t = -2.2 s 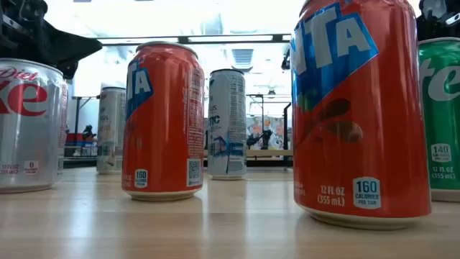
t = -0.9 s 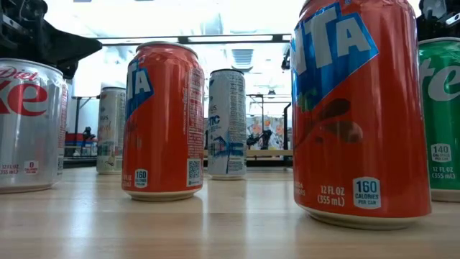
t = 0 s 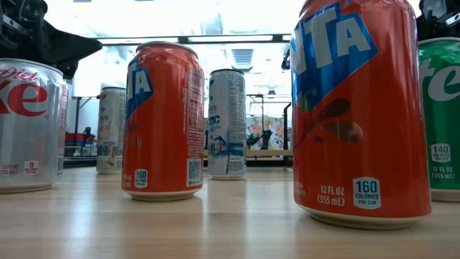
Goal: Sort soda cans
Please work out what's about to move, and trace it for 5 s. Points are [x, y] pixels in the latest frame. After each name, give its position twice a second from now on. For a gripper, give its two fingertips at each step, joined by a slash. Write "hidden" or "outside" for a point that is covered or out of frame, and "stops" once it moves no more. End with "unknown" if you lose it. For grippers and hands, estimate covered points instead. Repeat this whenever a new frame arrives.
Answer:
robot's left gripper: [100, 46]/[100, 46] [100, 46]/[100, 46] [95, 11]/[95, 11] [97, 7]/[97, 7] outside outside outside [117, 31]/[117, 31] [127, 46]/[127, 46] [132, 70]/[132, 70] [128, 72]/[129, 71]
robot's right gripper: [364, 51]/[363, 51] [364, 51]/[363, 51] [362, 50]/[362, 51] [353, 63]/[353, 63] [353, 63]/[353, 63] [353, 61]/[353, 61] [351, 56]/[351, 56] [348, 66]/[348, 66] [347, 67]/[347, 67] [347, 68]/[347, 68] [348, 72]/[348, 72]

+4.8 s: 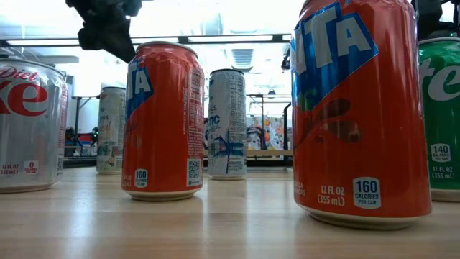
white slim Celsius can with orange lettering: [112, 131] [112, 131] [112, 131] [112, 131] [112, 131] [112, 131] [113, 131] [113, 131] [114, 131] [114, 131] [121, 121]
robot's left gripper: [137, 67]/[137, 67] [120, 77]/[129, 71] [114, 84]/[130, 77] [113, 84]/[131, 77] [113, 85]/[131, 78] [114, 88]/[131, 82] [110, 95]/[128, 92] [111, 98]/[129, 96] [108, 107]/[129, 106] [109, 108]/[128, 109] [115, 101]/[131, 99]
robot's right gripper: [347, 68]/[347, 68] [350, 84]/[350, 84] stops

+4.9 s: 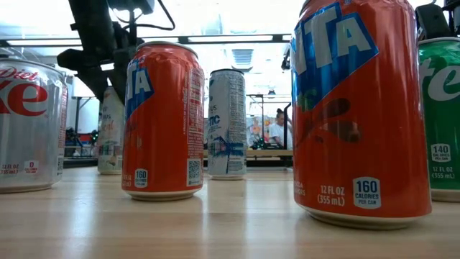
white slim Celsius can with orange lettering: [115, 131] [144, 79] [161, 80] [174, 81] hidden hidden hidden hidden hidden hidden hidden
robot's left gripper: [111, 107]/[126, 106] [140, 58]/[156, 49] [168, 44]/[181, 36] [174, 70]/[186, 67] [182, 79]/[195, 77] [181, 80]/[196, 79] [177, 88]/[193, 87] [177, 90]/[192, 89] [176, 94]/[192, 94] stops

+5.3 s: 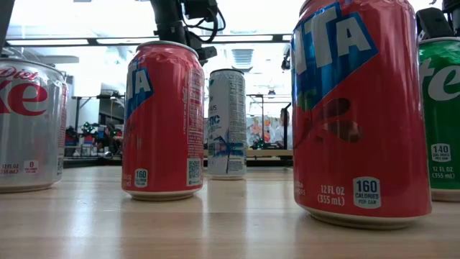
robot's left gripper: [176, 93]/[194, 93] [177, 93]/[195, 93] [176, 96]/[194, 96] [176, 99]/[195, 99] [176, 99]/[196, 99] [178, 84]/[197, 83] [193, 46]/[204, 44] [176, 57]/[175, 57] [194, 82]/[194, 82] [193, 88]/[193, 88] [196, 83]/[196, 83]

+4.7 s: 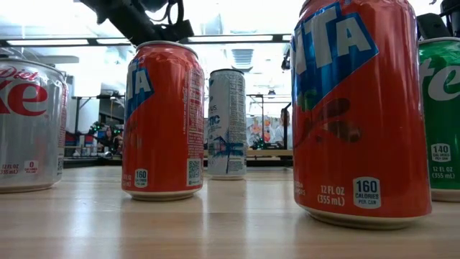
robot's left gripper: [193, 88]/[193, 88] [201, 61]/[201, 61] outside [176, 39]/[176, 39] [180, 54]/[180, 54] [184, 78]/[184, 78] [185, 80]/[185, 80] [183, 84]/[183, 84] [184, 84]/[184, 84] [184, 84]/[184, 84] [186, 74]/[186, 74]
robot's right gripper: [355, 98]/[355, 98] [351, 80]/[351, 81] [328, 31]/[328, 32] [289, 13]/[289, 13] [249, 37]/[249, 37] [212, 46]/[212, 46] [199, 68]/[199, 68] [196, 71]/[196, 71] [193, 82]/[193, 82] [195, 83]/[195, 83] [198, 75]/[198, 75]

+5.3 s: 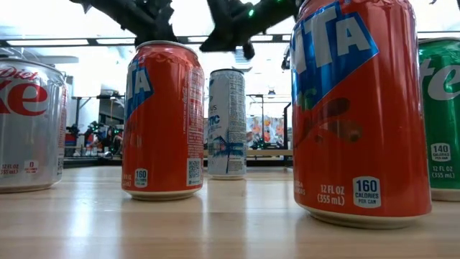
robot's left gripper: [188, 53]/[188, 53] outside outside outside outside outside outside stops
robot's right gripper: [202, 48]/[202, 48] [226, 7]/[227, 8] [296, 18]/[296, 18] [387, 52]/[387, 52] [455, 25]/[455, 25] outside outside outside outside outside outside

